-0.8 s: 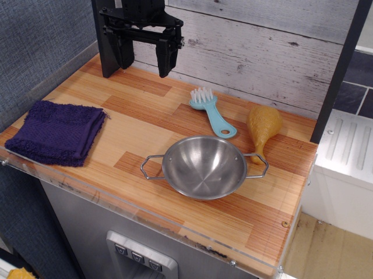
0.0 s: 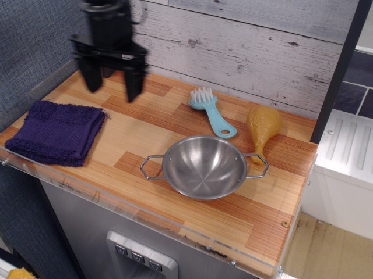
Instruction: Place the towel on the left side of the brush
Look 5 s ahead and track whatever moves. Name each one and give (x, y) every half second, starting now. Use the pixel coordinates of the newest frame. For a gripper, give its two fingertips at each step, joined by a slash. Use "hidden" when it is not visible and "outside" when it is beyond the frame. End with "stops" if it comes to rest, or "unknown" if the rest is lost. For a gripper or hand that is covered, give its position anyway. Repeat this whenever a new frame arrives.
purple towel: (57, 133) (57, 133) (57, 133) (57, 133) (70, 128) (101, 118) (132, 108) (140, 105) (149, 103) stops
black robot gripper: (93, 92)/(131, 102) (63, 106)/(99, 120) (39, 118)/(74, 134) (26, 129)/(60, 143) (40, 132)/(72, 146) (74, 119)/(103, 133) (108, 106)/(134, 120) (117, 103)/(144, 117) (127, 101)/(154, 113) (120, 43)/(153, 51) (87, 60)/(126, 69)

